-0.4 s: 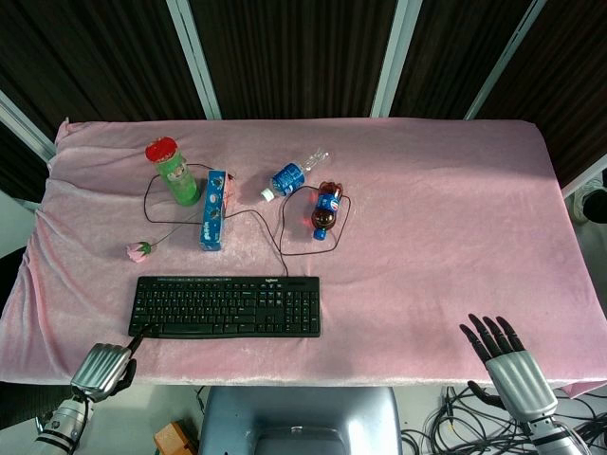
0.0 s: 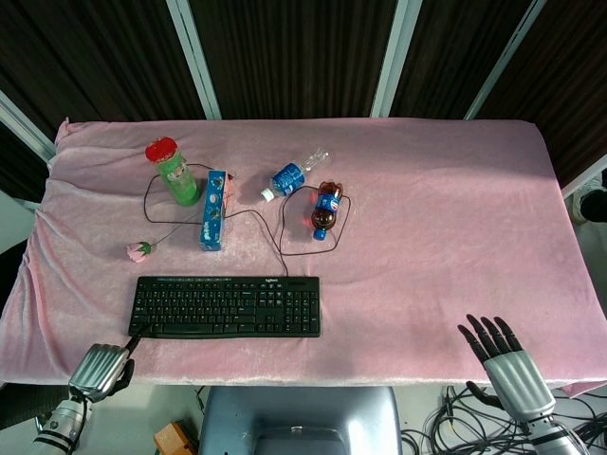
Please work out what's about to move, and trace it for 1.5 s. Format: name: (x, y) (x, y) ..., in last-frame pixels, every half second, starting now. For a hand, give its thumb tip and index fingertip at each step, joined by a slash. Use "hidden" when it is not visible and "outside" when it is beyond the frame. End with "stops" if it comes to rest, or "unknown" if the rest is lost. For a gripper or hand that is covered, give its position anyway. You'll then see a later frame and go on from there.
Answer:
left robot hand: (131, 359)/(150, 325) (132, 360)/(153, 325) (127, 356)/(145, 320) (93, 382)/(81, 333)

